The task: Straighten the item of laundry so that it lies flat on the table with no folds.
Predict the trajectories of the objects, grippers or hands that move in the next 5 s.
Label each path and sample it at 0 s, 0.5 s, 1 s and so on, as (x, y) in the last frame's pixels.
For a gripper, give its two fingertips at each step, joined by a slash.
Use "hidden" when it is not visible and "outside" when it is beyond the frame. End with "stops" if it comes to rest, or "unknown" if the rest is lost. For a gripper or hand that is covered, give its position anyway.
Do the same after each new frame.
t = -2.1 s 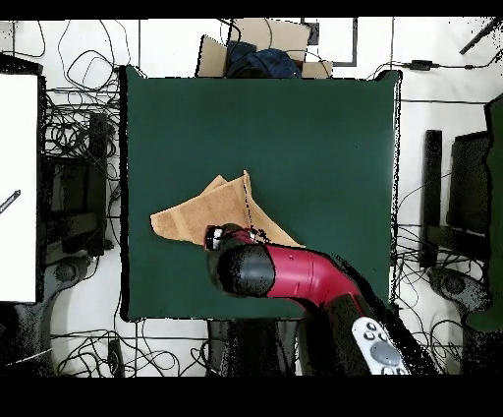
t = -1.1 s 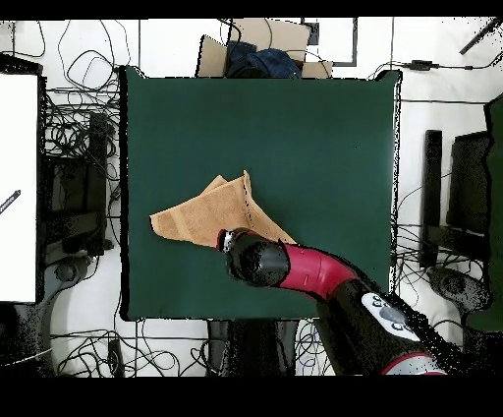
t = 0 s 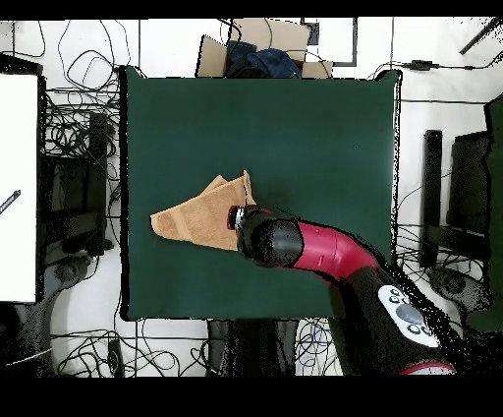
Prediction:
gripper: (240, 210)/(255, 211) (248, 190)/(264, 191) (243, 187)/(258, 188) (238, 193)/(254, 194) (241, 190)/(256, 191) (243, 185)/(258, 186) (241, 188)/(255, 188) (238, 192)/(253, 192) (244, 194)/(244, 194) (243, 195)/(243, 195) (249, 190)/(249, 190)

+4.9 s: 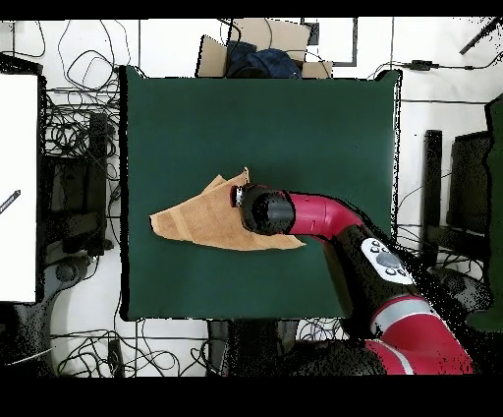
tan towel: (224, 217) (224, 216) (223, 215) (227, 217) (233, 212) (242, 204) (250, 194) (257, 184) (265, 179) (274, 172) (281, 162)
gripper: (247, 191)/(247, 191) (252, 190)/(252, 190) (249, 189)/(249, 189) (256, 198)/(256, 198) (266, 194)/(266, 194) (289, 190)/(289, 190) (300, 181)/(300, 181) (307, 169)/(307, 169) (317, 160)/(317, 160) (324, 149)/(324, 149) (325, 133)/(325, 133)

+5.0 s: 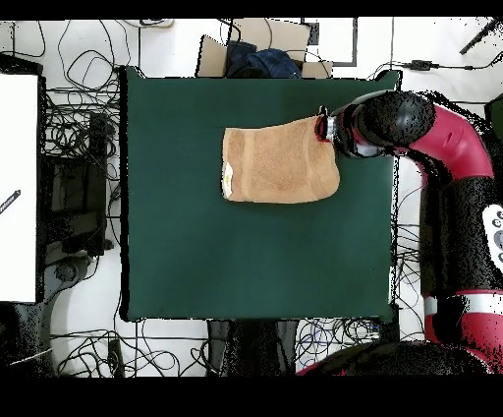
tan towel: (281, 162) (287, 154) (297, 145) (327, 148) (324, 171) (306, 189) (302, 196) (312, 195) (335, 190) (349, 183) (359, 181)
gripper: (325, 134)/(325, 134) (329, 122)/(329, 122) (341, 115)/(341, 115) (375, 142)/(375, 142) (358, 176)/(358, 176) (318, 205)/(318, 205) (324, 220)/(324, 220) (338, 219)/(338, 219) (370, 202)/(370, 202) (388, 184)/(388, 184) (396, 176)/(396, 176)

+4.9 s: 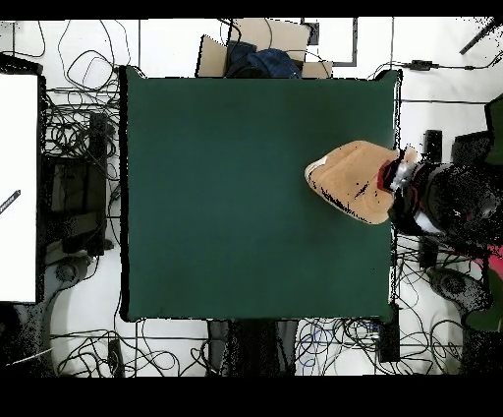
tan towel: (359, 181) (356, 180) (342, 182) (346, 182) (349, 189) (341, 182) (328, 174) (308, 170) (297, 170) (293, 171) (283, 174)
gripper: (396, 176)/(396, 176) (384, 174)/(384, 174) (379, 171)/(379, 171) (386, 173)/(386, 173) (383, 179)/(383, 179) (359, 159)/(359, 159) (311, 161)/(311, 161) (270, 173)/(270, 173) (263, 183)/(263, 183) (264, 181)/(264, 181) (234, 185)/(234, 185)

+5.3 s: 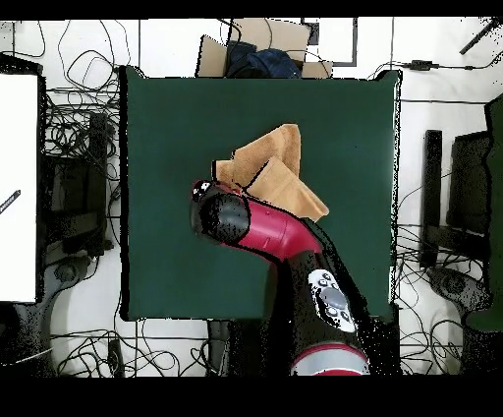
tan towel: (271, 175) (266, 177) (259, 178) (257, 179) (256, 180) (247, 181) (241, 182) (234, 183) stops
gripper: (222, 187)/(222, 187) (218, 186)/(218, 186) (215, 185)/(215, 185) (202, 182)/(202, 182) (203, 185)/(203, 185) (188, 185)/(188, 185) (182, 187)/(182, 187) (182, 180)/(195, 190) (190, 176)/(203, 186) (235, 175)/(247, 187) (271, 183)/(283, 193)

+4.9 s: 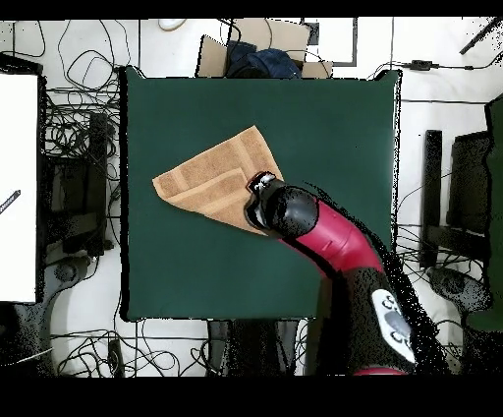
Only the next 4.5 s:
gripper: (264, 182)/(276, 193) (281, 189)/(292, 198) (274, 191)/(286, 199) (274, 184)/(287, 192) (274, 186)/(286, 194) (271, 189)/(284, 197) (265, 189)/(278, 196) (260, 189)/(273, 196) (260, 193)/(274, 199) (257, 196)/(270, 201)

